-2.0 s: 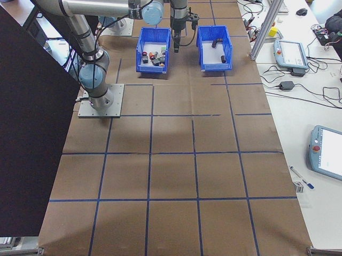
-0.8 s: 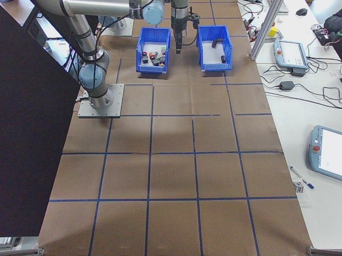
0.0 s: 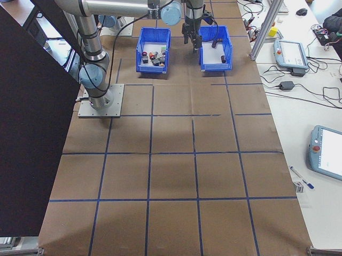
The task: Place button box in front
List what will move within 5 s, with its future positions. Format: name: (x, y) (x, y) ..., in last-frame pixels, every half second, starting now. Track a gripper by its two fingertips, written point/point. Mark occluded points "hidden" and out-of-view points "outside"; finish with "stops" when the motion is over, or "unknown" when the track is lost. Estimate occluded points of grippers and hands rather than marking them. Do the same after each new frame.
blue bin of buttons: (153, 50) (153, 50) (153, 50) (153, 50) (153, 50) (153, 50) (153, 50) (154, 50) (159, 46) (173, 36) (187, 33)
blue bin with dark cylinders: (214, 48) (214, 48) (214, 48) (214, 48) (214, 48) (214, 48) (215, 48) (220, 45) (225, 49) (230, 64) (228, 78)
right gripper: (196, 51)/(186, 44) (205, 49)/(191, 43) (210, 45)/(194, 41) (210, 40)/(195, 38) (211, 35)/(195, 34) (208, 38)/(195, 38) (205, 42)/(194, 42) (208, 38)/(201, 38) (211, 40)/(208, 40) (215, 54)/(212, 54) (213, 66)/(210, 66)
left gripper: outside outside outside outside (132, 34)/(147, 33) (133, 37)/(147, 36) (134, 40)/(147, 40) (137, 40)/(144, 40) (144, 35)/(147, 35) (157, 24)/(160, 24) (170, 20)/(173, 20)

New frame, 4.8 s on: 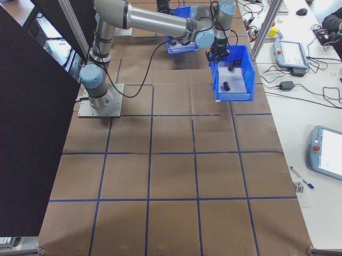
blue bin of buttons: (182, 30) (195, 37) (205, 43) (206, 46) (208, 49) stops
blue bin with dark cylinders: (232, 74) (222, 84) (213, 91) (205, 91) (197, 91) (189, 90) (176, 87) (168, 81) (165, 71) (163, 61) (162, 57)
right gripper: (217, 62)/(214, 62) (207, 72)/(204, 72) (197, 79)/(194, 79) (190, 79)/(186, 79) (182, 79)/(179, 79) (174, 78)/(171, 78) (161, 74)/(158, 74) (154, 68)/(151, 68) (151, 60)/(148, 60) (149, 52)/(146, 52) (148, 48)/(145, 48)
left gripper: (165, 18)/(168, 18) (178, 24)/(181, 24) (188, 29)/(192, 29) (190, 32)/(195, 32) (193, 34)/(199, 34) (194, 36)/(201, 36) outside outside outside outside outside

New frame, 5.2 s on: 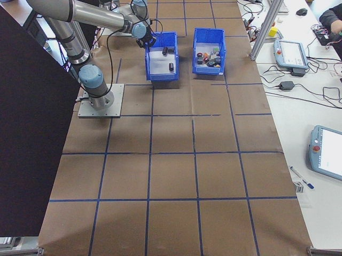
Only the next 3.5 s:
right gripper: (148, 47)/(145, 47) (152, 48)/(143, 48) (158, 46)/(145, 44) (166, 44)/(151, 41) (177, 49)/(168, 42) (184, 49)/(181, 41) (185, 48)/(185, 41) (185, 49)/(185, 41)

